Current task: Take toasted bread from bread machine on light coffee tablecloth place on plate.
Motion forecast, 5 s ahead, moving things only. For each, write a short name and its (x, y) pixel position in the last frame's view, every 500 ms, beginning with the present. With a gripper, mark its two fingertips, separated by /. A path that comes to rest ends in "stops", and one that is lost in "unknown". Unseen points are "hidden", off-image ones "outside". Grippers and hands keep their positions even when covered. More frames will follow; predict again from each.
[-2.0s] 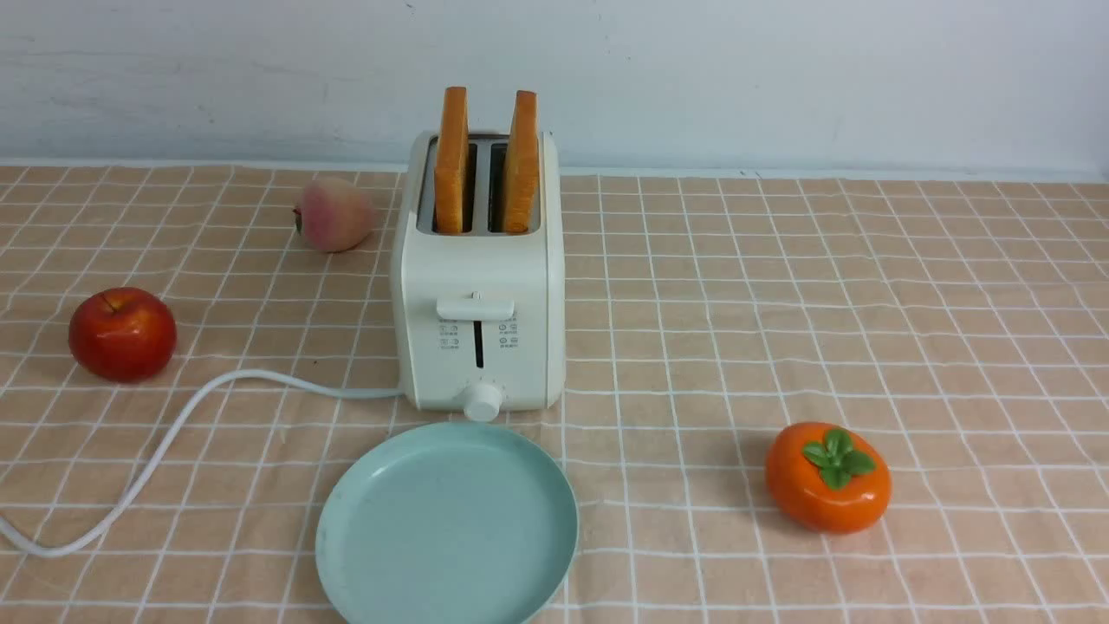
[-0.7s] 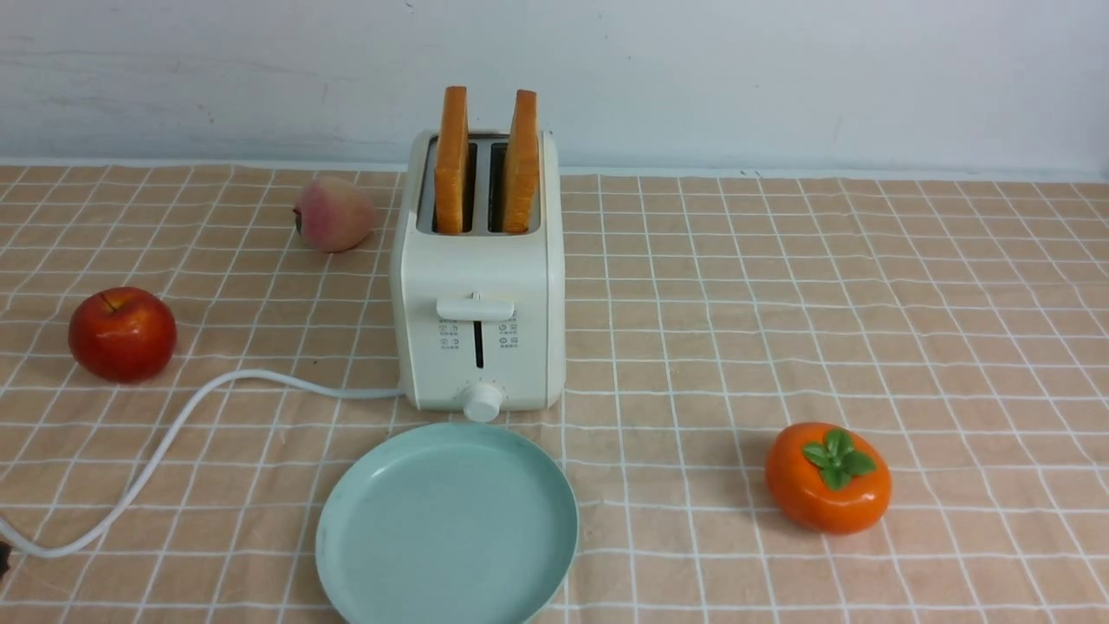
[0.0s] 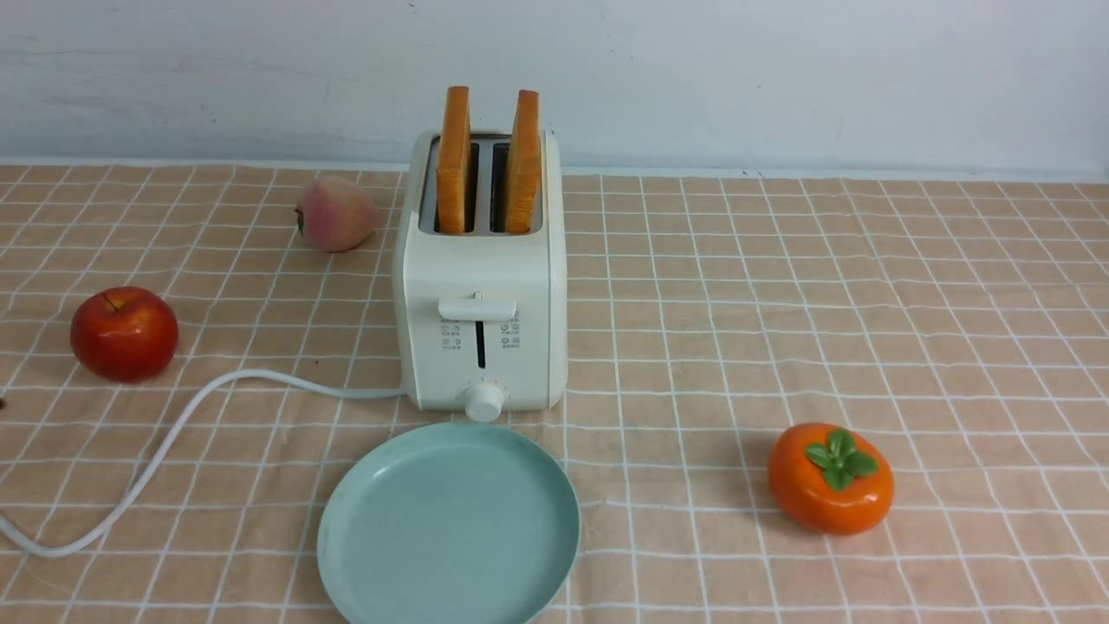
toasted bread slice: (452, 180) (452, 180) (452, 180) (448, 180) (388, 107) (343, 267) (474, 478) (460, 517) (445, 534) stops
toasted bread slice: (522, 182) (522, 182) (522, 182) (522, 182) (522, 182) (522, 182) (522, 182) (522, 182) (522, 182) (523, 182) (537, 89)
robot's left gripper: outside (207, 206)/(207, 206) (379, 104)/(425, 99) (431, 152)/(492, 155) outside (344, 289)/(358, 286) (453, 460)/(466, 454) (367, 498)/(405, 497) (118, 458)/(118, 458) outside outside
robot's right gripper: outside (1105, 599)/(1107, 600) (1073, 622)/(1078, 622) (1070, 609)/(1077, 611) (1069, 594)/(1077, 595) (1071, 559)/(1080, 561) (1070, 558)/(1082, 561) (1066, 528)/(1080, 531) (913, 277)/(919, 279) (556, 143)/(617, 147) (533, 130)/(543, 133)

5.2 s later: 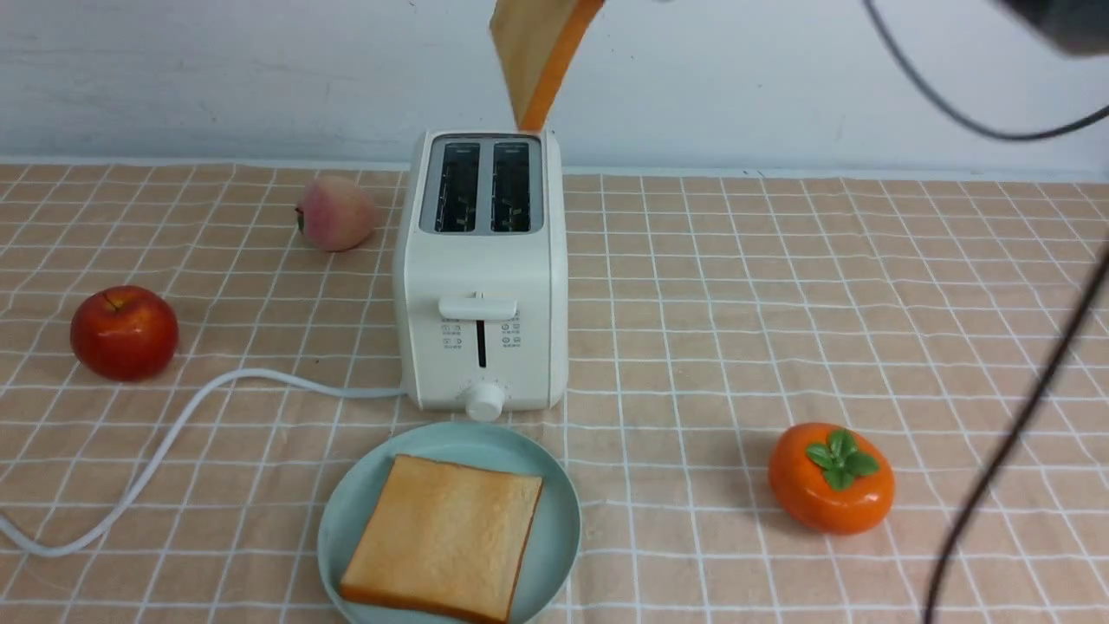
toasted bread slice: (546, 28) (523, 193) (501, 358) (485, 480) (499, 507) (511, 529) stops
robot's right gripper: outside outside (640, 335)/(647, 338) (503, 431)/(524, 445) (612, 381)/(646, 393) (1098, 162)/(1098, 162) outside outside outside stops

